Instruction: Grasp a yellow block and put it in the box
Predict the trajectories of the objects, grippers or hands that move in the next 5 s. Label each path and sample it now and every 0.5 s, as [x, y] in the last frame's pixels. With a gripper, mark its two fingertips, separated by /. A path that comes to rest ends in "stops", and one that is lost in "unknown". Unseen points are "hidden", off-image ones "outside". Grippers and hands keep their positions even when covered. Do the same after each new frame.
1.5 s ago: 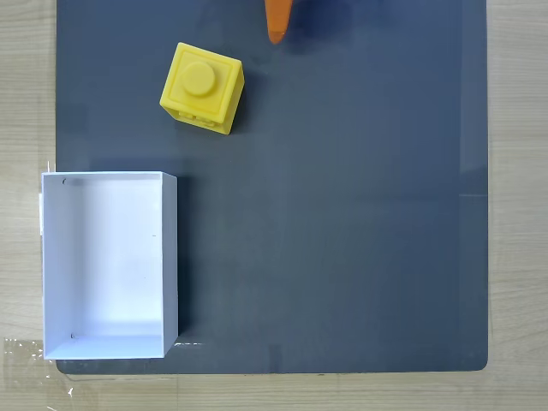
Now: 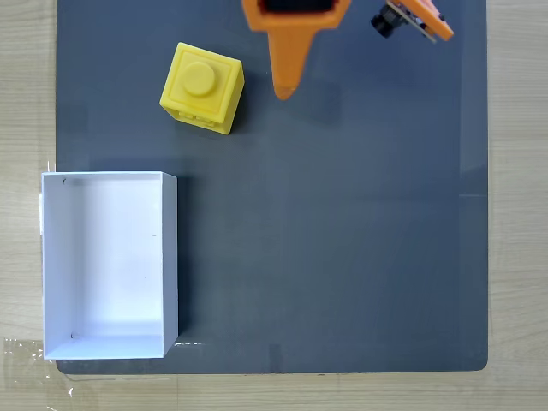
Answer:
yellow block: [203, 88] [203, 88] [203, 88] [203, 88] [207, 84] [208, 83] [208, 83] [207, 78] [246, 108] [202, 186] [134, 273]
gripper: [283, 91]/[284, 92] [234, 51]/[233, 79] [197, 58]/[200, 122] [210, 39]/[214, 102] [213, 41]/[218, 102] [216, 45]/[222, 103] [217, 53]/[223, 108] [216, 57]/[220, 94] [256, 102]/[274, 141] [86, 143]/[59, 169] [116, 265]/[102, 305]

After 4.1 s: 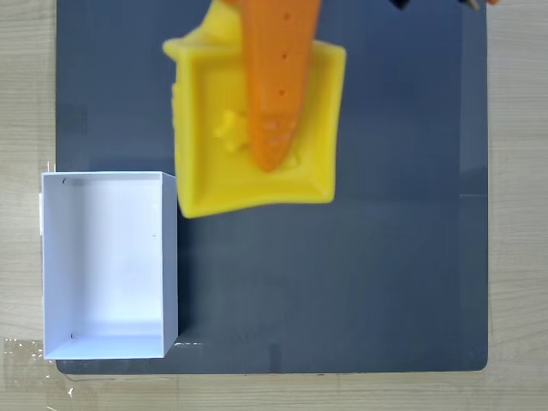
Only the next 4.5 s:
yellow block: [256, 116] [188, 204] [121, 291] [98, 293] [103, 293] [115, 302] stops
gripper: [252, 100]/[272, 133] [73, 176]/[45, 210] [120, 277]/[108, 316] [112, 284]/[97, 319] [117, 268]/[92, 329] [110, 269]/[77, 345] [76, 98]/[70, 103] outside [263, 46]/[262, 46] [264, 45]/[264, 46]

